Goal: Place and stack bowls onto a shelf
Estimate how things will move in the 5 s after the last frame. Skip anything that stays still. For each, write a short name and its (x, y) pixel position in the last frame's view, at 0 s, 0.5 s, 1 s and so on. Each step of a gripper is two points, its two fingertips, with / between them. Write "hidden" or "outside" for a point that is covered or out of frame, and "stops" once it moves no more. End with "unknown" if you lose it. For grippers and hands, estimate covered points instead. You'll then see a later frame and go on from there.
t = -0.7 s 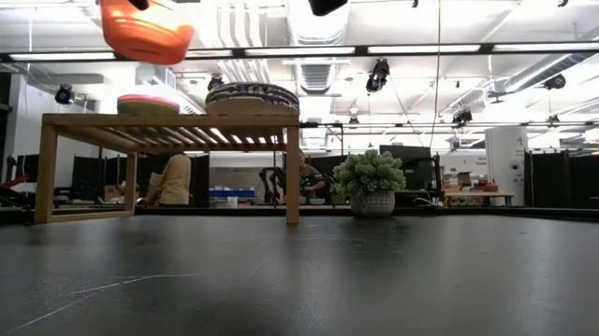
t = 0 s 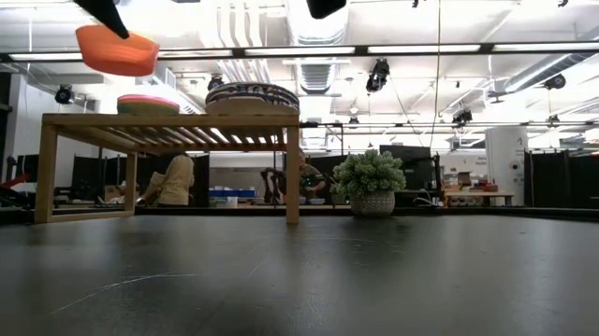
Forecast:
orange bowl: (118, 51) (133, 64) (148, 76) (156, 88) (156, 96) (155, 102) stops
left gripper: (125, 39)/(129, 36) (142, 54)/(145, 51) (158, 70)/(161, 66) (168, 84)/(171, 80) (168, 91)/(172, 87) (161, 82)/(167, 79) (159, 32)/(166, 30) (158, 35)/(163, 31) (139, 54)/(143, 49) (128, 67)/(132, 62) (133, 78)/(136, 72)
right gripper: outside outside outside outside outside outside outside (366, 47)/(365, 43) (415, 55)/(413, 50) (459, 44)/(457, 39) (466, 53)/(464, 45)

